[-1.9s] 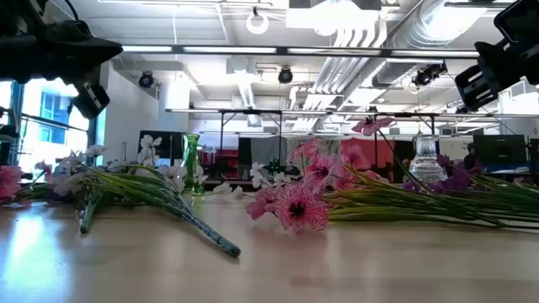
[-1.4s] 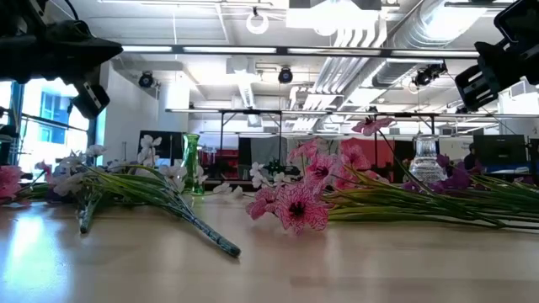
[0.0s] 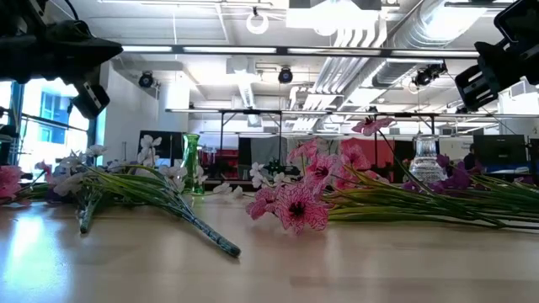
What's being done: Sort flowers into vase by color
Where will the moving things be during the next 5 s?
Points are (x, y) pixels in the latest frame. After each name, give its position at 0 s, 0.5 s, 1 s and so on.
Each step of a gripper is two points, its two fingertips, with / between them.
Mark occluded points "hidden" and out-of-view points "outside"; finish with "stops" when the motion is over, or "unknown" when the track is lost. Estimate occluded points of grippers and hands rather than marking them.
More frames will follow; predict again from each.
purple flower bunch: (463, 182) (463, 182) (463, 182) (463, 181) (463, 181) (463, 180) (431, 100) (423, 47) (426, 42) (403, 53) (402, 70)
robot's left gripper: (122, 51)/(122, 51) (134, 60)/(134, 60) (140, 68)/(140, 68) (141, 68)/(141, 68) (141, 67)/(141, 67) (141, 67)/(141, 67) (141, 66)/(141, 66) (142, 60)/(142, 60) (144, 63)/(144, 63) (144, 68)/(144, 68) (144, 70)/(144, 70)
robot's right gripper: (507, 29)/(478, 50) (449, 31)/(435, 48) (421, 56)/(422, 70) (423, 76)/(426, 90) outside outside (454, 148)/(454, 148) (427, 53)/(427, 53) (424, 65)/(425, 65) (402, 75)/(402, 75) (407, 94)/(410, 93)

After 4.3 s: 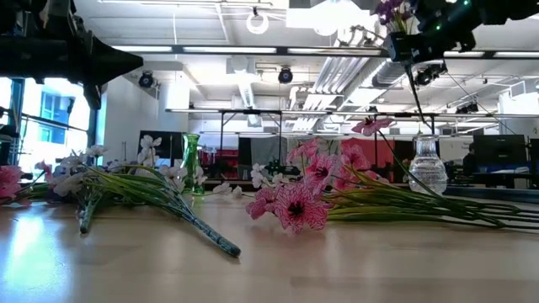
purple flower bunch: (403, 45) (402, 63) (408, 90) (417, 114) stops
robot's left gripper: (144, 63)/(144, 63) (144, 70)/(144, 70) (144, 70)/(144, 70) (144, 70)/(144, 70) (144, 70)/(144, 70) (143, 74)/(143, 74) (142, 66)/(142, 66) (136, 34)/(136, 34) (146, 55)/(146, 55) (170, 9)/(170, 9) (242, 19)/(240, 12)
robot's right gripper: (404, 65)/(404, 65) (406, 88)/(407, 88) (408, 94)/(421, 92) (434, 63)/(449, 68) (422, 60)/(429, 68) (389, 125)/(394, 134) (390, 190)/(395, 189) (396, 208)/(396, 207) (394, 178)/(394, 178) (329, 52)/(329, 52) (292, 41)/(292, 41)

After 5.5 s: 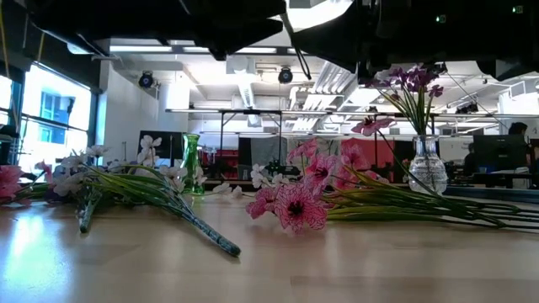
short white flower sprig: (292, 35) (292, 37) (252, 46) (188, 61) (192, 96) (190, 119) (190, 138) (190, 146) stops
robot's left gripper: (284, 28)/(287, 11) (292, 18)/(293, 11) (245, 24)/(246, 24) (194, 62)/(194, 62) (199, 90)/(199, 90) (189, 115)/(191, 115) (178, 111)/(184, 111) (184, 88)/(194, 85) (196, 39)/(197, 26) (177, 97)/(184, 92) (179, 104)/(187, 100)
robot's right gripper: (292, 41)/(292, 41) (292, 43)/(292, 43) (298, 61)/(303, 69) (298, 83)/(307, 93) (298, 83)/(307, 93) (298, 83)/(307, 93) (298, 83)/(307, 93) (299, 87)/(308, 96) (311, 87)/(319, 98) (305, 171)/(320, 173) (312, 199)/(313, 199)

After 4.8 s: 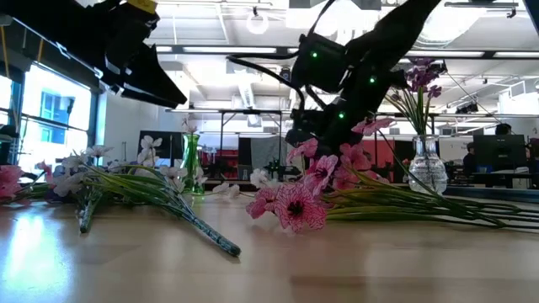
long-stemmed white flower bunch: (288, 185) (280, 157) (307, 34) (293, 31) (274, 24) (227, 19) (183, 29) (185, 43) (186, 57) (186, 72) (186, 86)
robot's left gripper: (179, 104)/(186, 100) (180, 103)/(187, 100) (241, 65)/(244, 57) (291, 29)/(289, 8) (294, 12)/(294, 10) (230, 39)/(230, 39) (183, 52)/(183, 52) (184, 70)/(184, 70) (194, 91)/(194, 91) (188, 113)/(192, 113) (170, 117)/(173, 117)
robot's right gripper: (306, 198)/(314, 197) (300, 162)/(301, 162) (294, 2)/(294, 2) outside outside outside (277, 7)/(279, 23) stops

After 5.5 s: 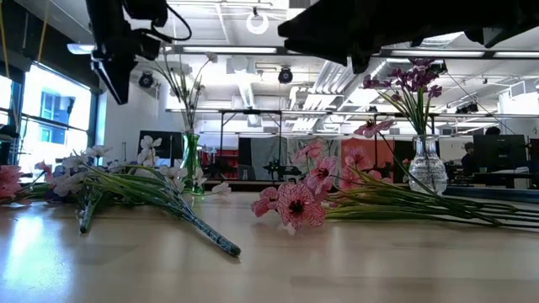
pink flower bunch: (374, 191) (374, 191) (374, 191) (374, 190) (374, 189) (374, 191) (373, 191) (373, 192) (387, 120) (401, 48) (400, 5)
robot's left gripper: (121, 103)/(124, 102) (124, 66)/(121, 59) (171, 60)/(161, 46) (211, 108)/(209, 100) (216, 117)/(214, 109) (217, 99)/(214, 90) (213, 104)/(210, 95) (213, 104)/(210, 95) (214, 104)/(211, 95) (247, 44)/(243, 35) outside
robot's right gripper: (280, 32)/(286, 44) (347, 18)/(350, 30) (444, 72)/(438, 88) (457, 159)/(450, 163) (471, 220)/(455, 214) (482, 167)/(464, 168) (526, 217)/(507, 213) (511, 245)/(501, 241) (441, 117)/(441, 117) outside outside

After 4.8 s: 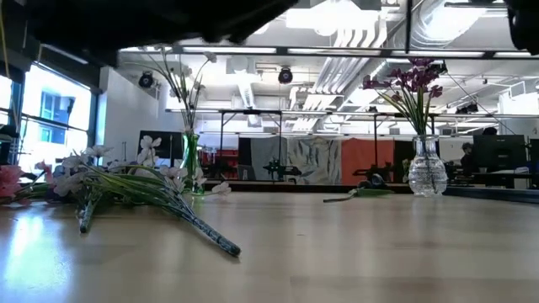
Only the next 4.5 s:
pink flower bunch: (409, 4) (385, 7) (376, 8) (377, 8) (373, 8) (362, 5) (388, 2) (418, 4) (388, 4) (375, 4)
robot's left gripper: outside outside outside outside outside outside (330, 73)/(330, 73) outside outside outside

